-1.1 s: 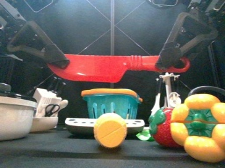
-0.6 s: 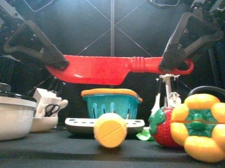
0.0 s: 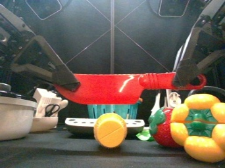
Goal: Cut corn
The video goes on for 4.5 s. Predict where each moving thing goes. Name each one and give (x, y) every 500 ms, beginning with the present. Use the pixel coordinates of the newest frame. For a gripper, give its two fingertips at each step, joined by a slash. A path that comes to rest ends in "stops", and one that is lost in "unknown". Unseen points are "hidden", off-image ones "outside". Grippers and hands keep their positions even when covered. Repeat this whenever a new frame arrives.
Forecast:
red toy knife: (127, 87) (130, 92) (130, 98) (128, 104) (128, 108) (127, 110) (126, 110) (123, 112) (122, 118) (122, 123)
yellow toy corn: (110, 130) (110, 130) (111, 130) (111, 130) (110, 130) (111, 130) (112, 130) (113, 129) (107, 130) (102, 131)
left gripper: (77, 88)/(76, 85) (80, 92)/(79, 89) (80, 99)/(79, 96) (79, 106)/(78, 103) (78, 111)/(77, 108) (77, 116)/(76, 112) (78, 117)/(77, 114) (78, 121)/(77, 118) (78, 123)/(77, 120) (78, 124)/(77, 121)
right gripper: (176, 85)/(174, 83) (178, 91)/(176, 89) (177, 95)/(175, 93) (176, 101)/(174, 98) (175, 104)/(173, 101) (175, 105)/(173, 102) (174, 104)/(172, 102) (168, 102)/(167, 99) (169, 112)/(168, 109) (170, 120)/(168, 117)

